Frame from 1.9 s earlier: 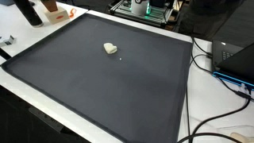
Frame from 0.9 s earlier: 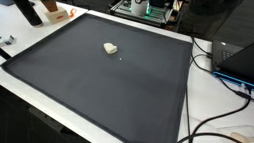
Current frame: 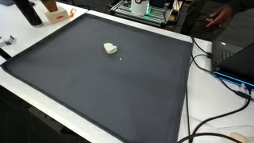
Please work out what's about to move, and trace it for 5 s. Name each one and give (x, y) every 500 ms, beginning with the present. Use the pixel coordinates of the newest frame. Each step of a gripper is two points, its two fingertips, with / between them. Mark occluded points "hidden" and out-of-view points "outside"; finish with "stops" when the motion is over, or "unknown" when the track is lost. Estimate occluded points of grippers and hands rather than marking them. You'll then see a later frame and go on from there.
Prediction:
wooden hand roller: hidden hidden hidden hidden (91, 14) (85, 22) (83, 28) (84, 31) (87, 35) stops
gripper: outside outside outside outside outside (79, 5)/(81, 10) (79, 12)/(80, 19) (82, 15)/(84, 23) (85, 20)/(88, 28) (85, 22)/(88, 30) (86, 22)/(89, 30)

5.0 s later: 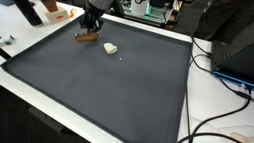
wooden hand roller: (87, 36) (88, 36) (92, 36) (95, 34) (97, 30) (102, 26) (108, 25) (115, 26) (121, 28) (124, 31) (123, 34)
gripper: (86, 22)/(89, 30) (86, 22)/(90, 30) (88, 23)/(93, 31) (91, 21)/(96, 29) (89, 13)/(96, 20) (90, 7)/(99, 10) (94, 7)/(104, 6) (106, 12)/(116, 7) (109, 18)/(118, 12) (110, 23)/(118, 17) (110, 26)/(117, 21)

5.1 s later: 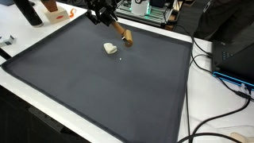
wooden hand roller: (123, 34) (124, 37) (124, 37) (122, 35) (121, 33) (118, 28) (113, 17) (108, 8) (107, 2) (106, 0) (108, 8)
gripper: (110, 27)/(117, 21) (110, 30)/(117, 25) (111, 32)/(117, 26) (109, 33)/(116, 27) (107, 30)/(113, 25) (102, 19)/(109, 14) (96, 1)/outside outside outside outside outside

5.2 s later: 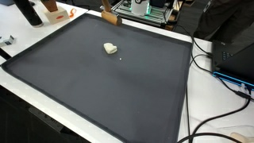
white dough lump: (110, 48) (110, 48) (110, 48) (111, 48) (112, 48) (114, 46) (116, 45) (119, 43) (121, 42) stops
wooden hand roller: (110, 14) (105, 34) (102, 41) (102, 43) (103, 44) (106, 43) (109, 42) (113, 39) (116, 36) (117, 32) (119, 33)
gripper: outside (96, 22)/(104, 18) (91, 30)/(100, 26) (94, 33)/(102, 30) (95, 33)/(103, 30) (98, 33)/(105, 29) (100, 32)/(108, 28) (104, 32)/(111, 27) (108, 27)/(114, 22) (111, 22)/(116, 16) (113, 26)/(118, 20)

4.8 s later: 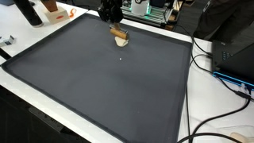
wooden hand roller: (119, 32) (119, 34) (117, 35) (115, 37) (114, 38) (114, 38) (114, 37) (114, 37) (116, 36) (119, 34) (121, 34)
gripper: (112, 24)/(117, 18) (112, 27)/(118, 21) (109, 29)/(115, 24) (108, 29)/(114, 25) (104, 31)/(110, 27) (106, 31)/(112, 26) (108, 29)/(114, 24) (109, 29)/(114, 23) (109, 29)/(114, 24) (116, 27)/(120, 21) (116, 28)/(120, 22)

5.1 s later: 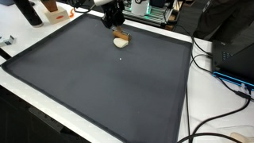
wooden hand roller: (121, 34) (121, 29) (121, 21) (120, 19) (116, 25) (109, 31) (103, 31) (98, 30) (96, 30) (99, 30) (100, 31)
gripper: (116, 28)/(120, 22) (113, 21)/(118, 16) (111, 11)/(118, 6) (109, 8)/(117, 3) (105, 15)/(113, 12) (99, 19)/(107, 19) (96, 18)/(103, 20) (91, 17)/(97, 22) (91, 18)/(96, 24) (95, 20)/(100, 25) (97, 19)/(102, 25)

